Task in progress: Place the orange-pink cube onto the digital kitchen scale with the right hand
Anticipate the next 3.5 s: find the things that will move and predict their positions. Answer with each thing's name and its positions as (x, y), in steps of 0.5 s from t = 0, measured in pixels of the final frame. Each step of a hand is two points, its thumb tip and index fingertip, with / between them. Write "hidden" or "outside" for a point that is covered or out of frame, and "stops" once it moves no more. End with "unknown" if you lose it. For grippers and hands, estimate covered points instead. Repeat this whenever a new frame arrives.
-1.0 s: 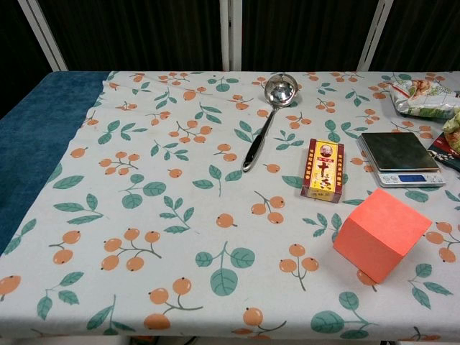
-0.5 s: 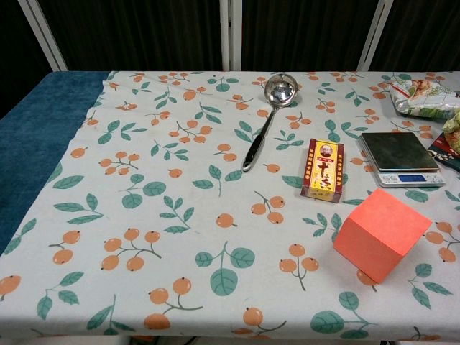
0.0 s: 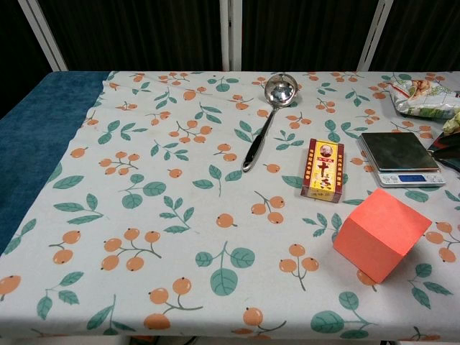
orange-pink cube: (382, 235) (381, 235) (380, 234) (400, 173) (424, 134) (420, 129) (406, 134) (406, 134)
black and silver robot hand: (459, 234)/(431, 155) (434, 253)/(355, 180) (411, 251)/(355, 202) (424, 190)/(380, 143) (442, 148)/(415, 104) (431, 139)/(411, 98) (425, 142)/(405, 79) outside

